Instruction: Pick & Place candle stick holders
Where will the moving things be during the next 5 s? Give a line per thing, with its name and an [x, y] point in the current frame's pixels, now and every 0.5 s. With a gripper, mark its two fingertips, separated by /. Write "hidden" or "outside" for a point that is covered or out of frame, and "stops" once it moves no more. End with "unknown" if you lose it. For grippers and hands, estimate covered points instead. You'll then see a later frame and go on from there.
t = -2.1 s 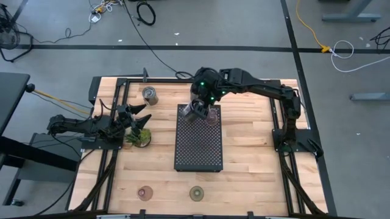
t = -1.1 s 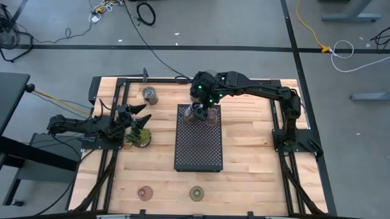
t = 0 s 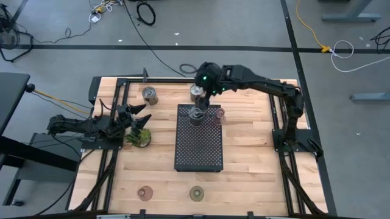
robot's right gripper: [196, 99]/[203, 85] [221, 93]/[230, 80] [231, 103]/[240, 90] [233, 115]/[242, 102] [226, 119]/[235, 107] [222, 117]/[230, 105] [214, 119]/[222, 108] [207, 121]/[213, 110] [207, 115]/[215, 105] [210, 119]/[216, 109] [219, 117]/[225, 107]

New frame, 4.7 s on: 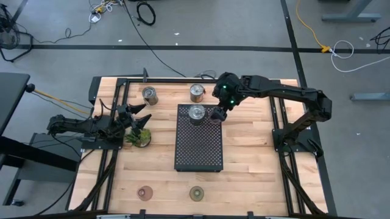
robot's right gripper: [211, 118]/[217, 108] [223, 116]/[230, 105] [222, 111]/[230, 100] [218, 110]/[226, 100] [217, 111]/[225, 100] [220, 105]/[228, 95] [212, 91]/[222, 84] [203, 92]/[212, 86] [202, 89]/[211, 83] [202, 90]/[211, 84] [201, 94]/[210, 88]

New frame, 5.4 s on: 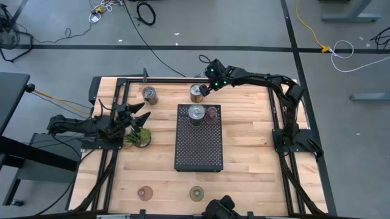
smoky glass candle holder: [197, 93] [198, 94] [199, 95] [199, 96] [199, 96] [199, 96] [200, 96] [204, 96] [209, 97] [215, 97] [221, 98]
robot's right gripper: [200, 91]/[209, 86] [202, 93]/[212, 87] [204, 93]/[214, 87] [205, 90]/[214, 84] [203, 90]/[213, 84] [203, 92]/[213, 85] [205, 93]/[215, 87] [208, 94]/[218, 88] [215, 93]/[226, 86] [221, 94]/[232, 86] [230, 92]/[241, 85]

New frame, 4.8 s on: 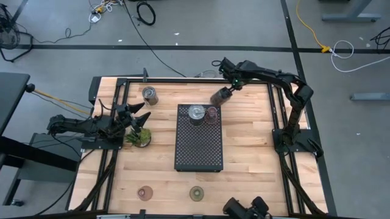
smoky glass candle holder: [220, 97] [223, 98] [226, 99] [226, 99] [226, 99] [225, 98] [226, 98] [230, 95] [232, 88] [224, 107] [216, 126]
robot's right gripper: [229, 94]/[240, 86] [225, 93]/[236, 87] [224, 97]/[234, 89] [222, 99]/[232, 91] [221, 100]/[230, 92] [221, 98]/[231, 91] [223, 99]/[232, 92] [228, 95]/[237, 88] [232, 81]/[242, 73] [228, 90]/[235, 82] [227, 126]/[231, 114]

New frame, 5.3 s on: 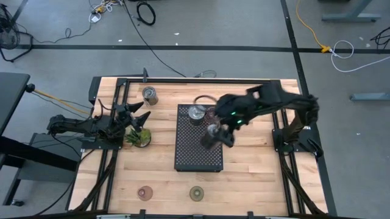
smoky glass candle holder: [211, 137] [195, 142] [188, 137] [190, 136] [190, 135] [190, 135] [191, 138] [194, 142] [194, 146] stops
robot's right gripper: [215, 139]/[219, 126] [194, 145]/[199, 132] [188, 138]/[195, 126] [190, 139]/[196, 126] [190, 138]/[196, 124] [190, 138]/[196, 124] [189, 144]/[194, 129] [189, 141]/[194, 127] [190, 149]/[195, 136] [189, 144]/[194, 131] [192, 156]/[196, 143]

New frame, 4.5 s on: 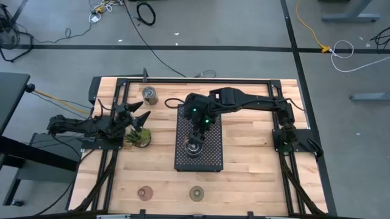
smoky glass candle holder: [194, 147] [194, 147] [193, 147] hidden hidden hidden hidden [194, 139] [194, 130] stops
robot's left gripper: [144, 102]/[150, 111] [144, 102]/[150, 111] [144, 102]/[150, 111] [144, 102]/[150, 111] [144, 102]/[150, 111] [144, 102]/[150, 111] [144, 102]/[150, 111] [144, 102]/[150, 111] [142, 101]/[149, 109] [115, 85]/[126, 86] [90, 75]/[100, 70]
robot's right gripper: [189, 144]/[194, 131] [192, 156]/[196, 143] [193, 168]/[197, 153] [184, 181]/[188, 169] [184, 175]/[188, 162] [184, 166]/[188, 154] [185, 158]/[190, 146] [182, 155]/[186, 144] [175, 122]/[178, 112] [180, 93]/[185, 86] [186, 84]/[191, 77]

